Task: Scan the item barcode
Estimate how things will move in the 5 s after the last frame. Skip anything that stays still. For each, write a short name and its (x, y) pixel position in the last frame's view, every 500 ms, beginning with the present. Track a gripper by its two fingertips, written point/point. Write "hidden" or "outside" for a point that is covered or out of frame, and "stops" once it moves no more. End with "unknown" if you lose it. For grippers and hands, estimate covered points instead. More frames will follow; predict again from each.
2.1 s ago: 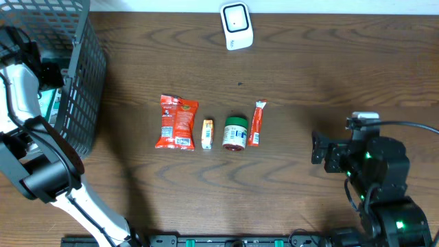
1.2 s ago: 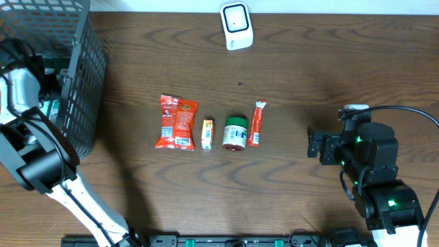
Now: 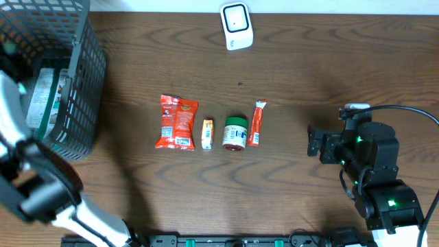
mint-green wipes packet: (10, 84) (117, 93) (224, 101) (320, 121) (318, 137) (307, 137) (305, 136) (304, 135) (302, 134) (302, 134) (293, 128)
robot's left gripper: (6, 71)/(8, 70) (32, 25)/(34, 24) (219, 57)/(220, 57) (317, 121)/(317, 121) (316, 137)/(319, 138) (305, 128)/(317, 130) (295, 84)/(312, 88) (166, 45)/(189, 40) (33, 51)/(55, 33) (55, 78)/(61, 73) (70, 74)/(76, 70)
robot's right gripper: (310, 126)/(347, 126) (312, 115)/(350, 118) (343, 102)/(386, 111) (342, 98)/(382, 106) (340, 101)/(380, 109) (339, 102)/(379, 109) (339, 102)/(379, 109) (335, 104)/(373, 112) (314, 124)/(343, 136) (319, 134)/(321, 135) (311, 135)/(311, 135)

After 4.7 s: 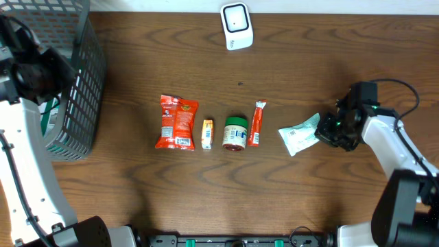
mint-green wipes packet: (302, 134) (287, 124) (281, 124) (275, 123) stops
green 3M gloves package: (47, 102) (47, 102) (47, 102) (47, 102) (47, 102) (47, 102) (45, 96) (43, 91) (24, 72) (53, 68) (145, 91)
robot's left gripper: (66, 76)/(71, 71) (70, 74)/(77, 70) (65, 75)/(80, 66) (12, 59)/(41, 41) outside/(35, 66) (28, 95)/(61, 84) (44, 108)/(73, 98) (55, 104)/(57, 103) outside (53, 52)/(56, 52) (152, 105)/(153, 104)
robot's right gripper: (317, 136)/(317, 137) (297, 127)/(299, 127) (285, 136)/(295, 139) (294, 120)/(321, 125) stops

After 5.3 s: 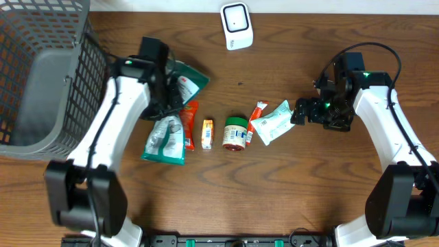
mint-green wipes packet: (274, 123) (274, 123) (274, 123) (273, 123) (273, 123) (272, 123) (272, 123) (273, 123) (273, 123) (272, 124) (276, 132)
green 3M gloves package: (174, 112) (180, 117) (177, 122) stops
robot's left gripper: (171, 112)/(173, 112) (178, 117)/(186, 115) (173, 117)/(194, 112) (149, 93)/(175, 88) (135, 92)/(169, 86) stops
robot's right gripper: (292, 121)/(322, 126) (292, 121)/(322, 126) (292, 121)/(322, 126) (290, 121)/(318, 129) (283, 128)/(290, 131) (267, 130)/(267, 130) (272, 135)/(272, 135) (297, 144)/(297, 144) (268, 124)/(268, 124) (263, 118)/(263, 118) (270, 132)/(270, 132)

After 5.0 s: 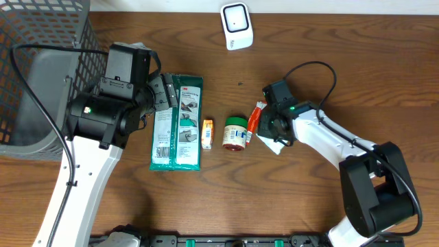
mint-green wipes packet: (276, 132) (288, 133) (296, 133) (295, 133) (295, 133) (295, 133) (295, 132) (298, 129) (303, 124) (305, 115) (309, 86)
robot's right gripper: (270, 132)/(270, 132) (282, 131)/(291, 132) (299, 127)/(328, 136) (300, 136)/(320, 142) (294, 132)/(313, 139) (295, 127)/(312, 133) (302, 132)/(304, 133) (304, 130)/(304, 130) (310, 122)/(310, 122) (309, 123)/(309, 123) (322, 81)/(322, 81)

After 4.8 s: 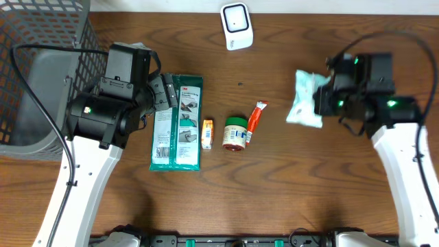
mint-green wipes packet: (309, 99) (310, 67) (279, 44) hidden (238, 9) (230, 13) (230, 14) (242, 17) (281, 43) (284, 65) (287, 66)
robot's right gripper: (316, 93)/(316, 93) (312, 58)/(312, 58) (266, 23)/(266, 23) outside (231, 8)/(231, 8) (225, 17)/(225, 17) (225, 18)/(225, 18) (235, 9)/(235, 9) (319, 15)/(319, 15) (349, 65)/(372, 69) (279, 68)/(307, 64)

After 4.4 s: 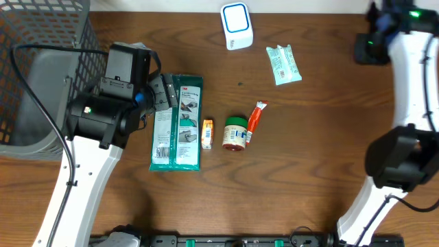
mint-green wipes packet: (283, 64) (286, 66) (290, 67) (293, 69) (355, 102) (393, 122) stops
robot's right gripper: (358, 61)/(371, 62) (292, 68)/(318, 67) (267, 61)/(295, 53) (297, 72)/(298, 72) (373, 109)/(376, 109) (381, 122)/(411, 135) (366, 85)/(400, 92) (329, 88)/(361, 90) (329, 88)/(361, 90) (329, 88)/(361, 90) (322, 73)/(351, 76)

